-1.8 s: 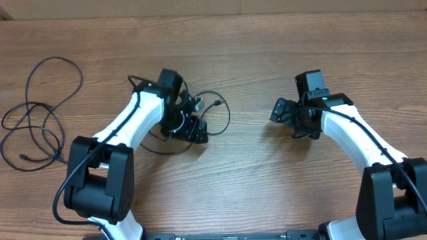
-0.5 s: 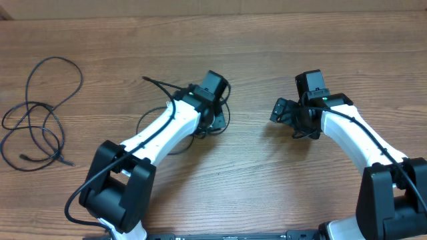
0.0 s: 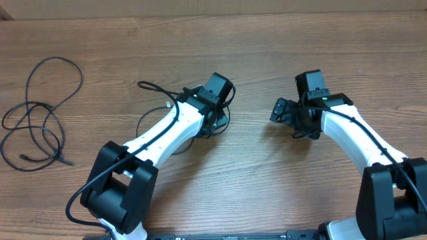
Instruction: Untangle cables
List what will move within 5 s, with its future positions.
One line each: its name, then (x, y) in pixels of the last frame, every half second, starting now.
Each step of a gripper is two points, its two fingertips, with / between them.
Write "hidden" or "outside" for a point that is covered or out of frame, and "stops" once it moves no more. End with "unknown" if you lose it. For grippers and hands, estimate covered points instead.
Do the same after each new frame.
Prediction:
robot's left gripper: (203, 126)/(215, 120) (204, 131)/(212, 124) (208, 139)/(209, 139) (192, 133)/(193, 133) (177, 134)/(181, 133) (181, 140)/(193, 141) (184, 144)/(201, 149) (183, 139)/(208, 156) (176, 133)/(200, 152) (174, 134)/(196, 151) (182, 132)/(197, 146)

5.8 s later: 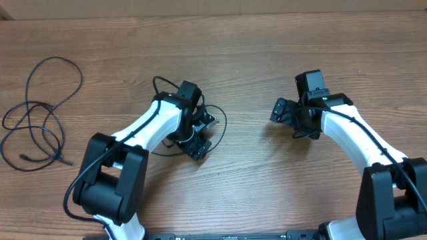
robot's left gripper: (185, 144)/(203, 157) (189, 146)/(206, 158) (191, 144)/(207, 155) (197, 137)/(214, 151) (200, 131)/(218, 146) (202, 129)/(220, 143) (202, 131)/(220, 144) (201, 132)/(220, 145) (194, 133)/(214, 146) (188, 141)/(204, 150) (191, 144)/(204, 152)

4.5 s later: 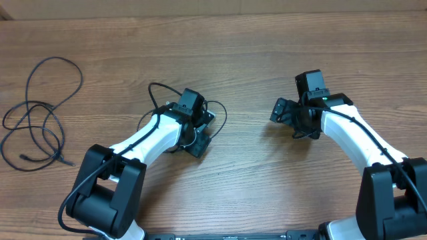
thin black cable with white tag: (183, 125) (183, 125) (179, 124) (184, 127) (190, 131) (192, 132) (193, 133) stops
robot's left gripper: (189, 142)/(204, 151) (191, 144)/(203, 152) (193, 146)/(193, 146) (220, 129)/(220, 130) (211, 137)/(215, 138) (205, 141)/(223, 149) (209, 145)/(222, 158) (213, 156)/(222, 166) (213, 158)/(217, 162) stops

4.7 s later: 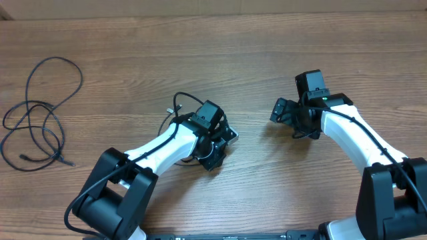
thin black cable with white tag: (192, 137) (191, 136) (190, 134) (188, 132) (186, 129) hidden (71, 123) (68, 124) (66, 126) (65, 127) (60, 129)
robot's left gripper: (212, 158)/(219, 165) (212, 154)/(218, 160) (211, 155)/(216, 159) (212, 157)/(212, 157) (205, 130)/(206, 130) (136, 54)/(136, 54) (12, 68)/(12, 68) (13, 101)/(13, 101) (49, 100)/(76, 84) (105, 128)/(118, 121) (109, 129)/(109, 129)

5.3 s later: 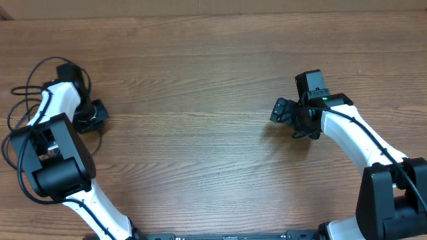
robot's left gripper: (96, 129)/(99, 128) (83, 127)/(108, 113) (107, 113)/(135, 97) (132, 112)/(160, 99) (132, 112)/(160, 99) (132, 112)/(160, 99) (132, 112)/(160, 99) (134, 111)/(162, 98) (128, 99)/(162, 88) (134, 131)/(166, 120) (141, 171)/(171, 160)

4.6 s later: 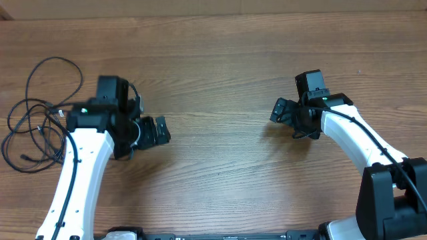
robot's left gripper: (137, 147)/(168, 136) (143, 164)/(172, 153) (163, 121)/(190, 123) (158, 134)/(185, 138) (154, 139)/(182, 143) (144, 141)/(175, 147) (139, 140)/(171, 146) stops

